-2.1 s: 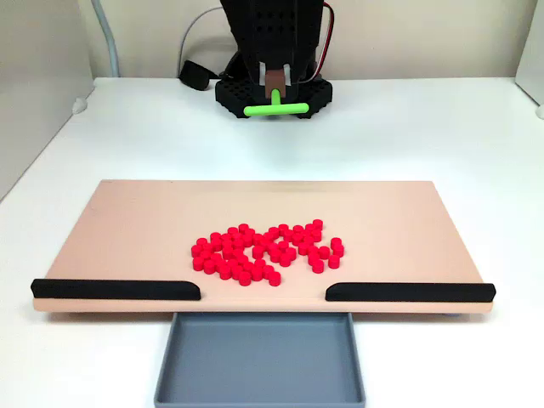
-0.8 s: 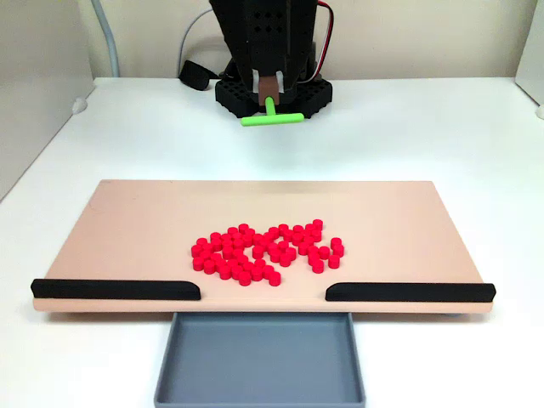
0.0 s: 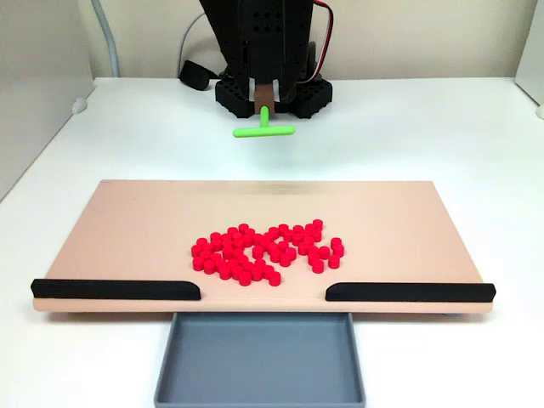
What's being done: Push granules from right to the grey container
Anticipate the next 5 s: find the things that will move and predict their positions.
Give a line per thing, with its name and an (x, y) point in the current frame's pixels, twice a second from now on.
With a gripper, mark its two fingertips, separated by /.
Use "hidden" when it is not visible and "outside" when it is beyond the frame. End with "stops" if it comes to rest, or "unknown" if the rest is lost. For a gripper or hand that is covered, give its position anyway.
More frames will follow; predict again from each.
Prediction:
green T-shaped pusher with brown grip: (264, 113) (266, 120) (209, 123) (159, 135) (140, 161) (134, 192) (127, 223) (129, 242) (133, 245) (130, 251) (133, 251)
gripper: (252, 93)/(262, 93) (252, 99)/(261, 99) (189, 100)/(199, 99) (123, 123)/(132, 120) (90, 161)/(97, 156) (89, 191)/(96, 185) (82, 219)/(89, 213) (83, 241)/(90, 235) (88, 243)/(95, 236) (84, 249)/(91, 242) (84, 249)/(91, 242)

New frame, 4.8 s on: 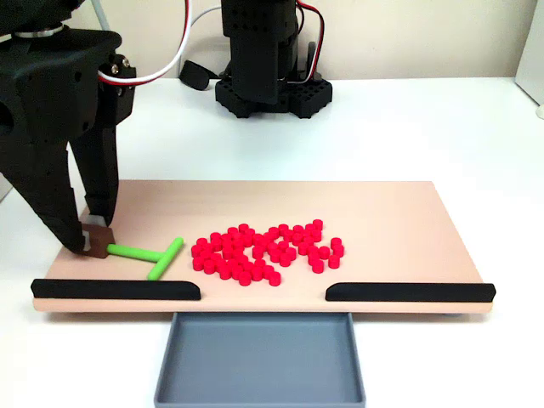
green T-shaped pusher with brown grip: (130, 251) (137, 252) (147, 253) (152, 254) (158, 255) (163, 255) (170, 257) (170, 257) (173, 259) (175, 261) (178, 263)
gripper: (84, 249)/(91, 242) (91, 250)/(97, 244) (100, 250)/(106, 243) (108, 252)/(114, 245) (112, 253)/(118, 246) (116, 254)/(122, 247) (124, 256)/(130, 248) (125, 256)/(130, 249) (132, 257)/(137, 250) stops

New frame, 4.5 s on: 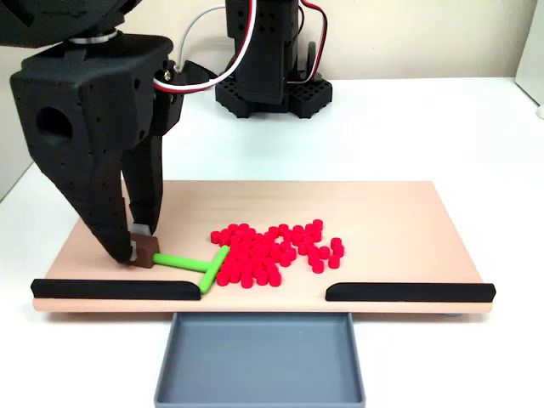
green T-shaped pusher with brown grip: (175, 261) (178, 263) (180, 266) (182, 268) (185, 269) (190, 271) (194, 274) (193, 276) (197, 277) (201, 278) (204, 279)
gripper: (130, 258)/(136, 251) (132, 257)/(139, 250) (136, 258)/(143, 251) (135, 259)/(143, 253) (137, 259)/(146, 252) (147, 260)/(156, 254) (152, 261)/(161, 255) (157, 261)/(166, 255) (160, 261)/(169, 256) (167, 262)/(176, 257) (170, 262)/(181, 257)

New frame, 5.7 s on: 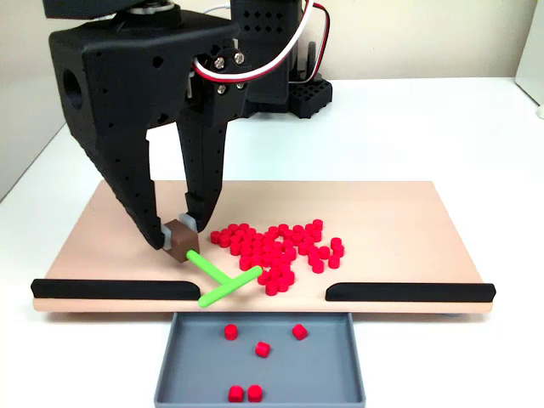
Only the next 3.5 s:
green T-shaped pusher with brown grip: (201, 263) (223, 190) (233, 139) (249, 111) (251, 102) (255, 104) (260, 106) (263, 107)
gripper: (166, 243)/(177, 239) (183, 176)/(193, 172) (200, 117)/(211, 116) (237, 89)/(248, 89) (241, 84)/(252, 84) (252, 85)/(262, 85) (250, 85)/(261, 85) (251, 89)/(261, 90)

